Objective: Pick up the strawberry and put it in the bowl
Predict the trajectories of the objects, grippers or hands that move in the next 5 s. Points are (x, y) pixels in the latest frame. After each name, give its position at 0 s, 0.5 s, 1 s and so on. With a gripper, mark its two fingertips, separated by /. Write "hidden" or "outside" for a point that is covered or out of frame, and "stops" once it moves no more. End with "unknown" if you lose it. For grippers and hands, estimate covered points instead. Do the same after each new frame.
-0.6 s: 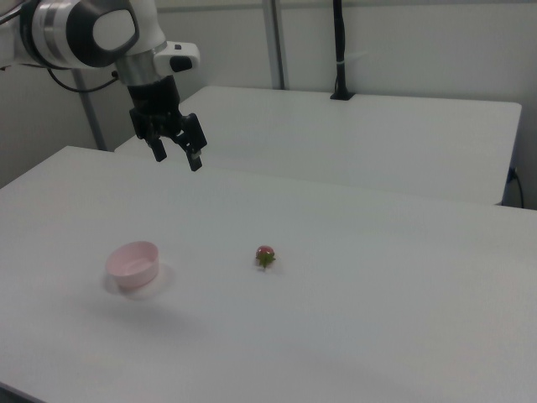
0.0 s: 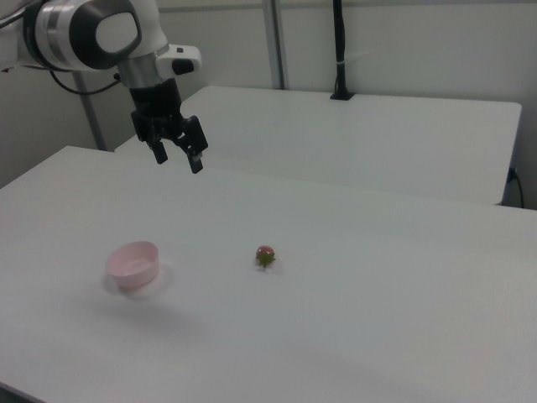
red strawberry: (265, 256) (265, 256) (265, 256) (265, 256) (265, 256) (265, 256) (263, 253) (224, 240) (169, 223) (139, 229) (136, 259)
black robot gripper: (163, 162)/(197, 171) (195, 181)/(230, 190) (227, 200)/(263, 209) (239, 217)/(273, 226) (245, 233)/(277, 242) (252, 249)/(280, 258) (253, 253)/(273, 259) (214, 242)/(234, 247) (159, 225)/(180, 231) (124, 222)/(150, 228) (113, 234)/(146, 239)

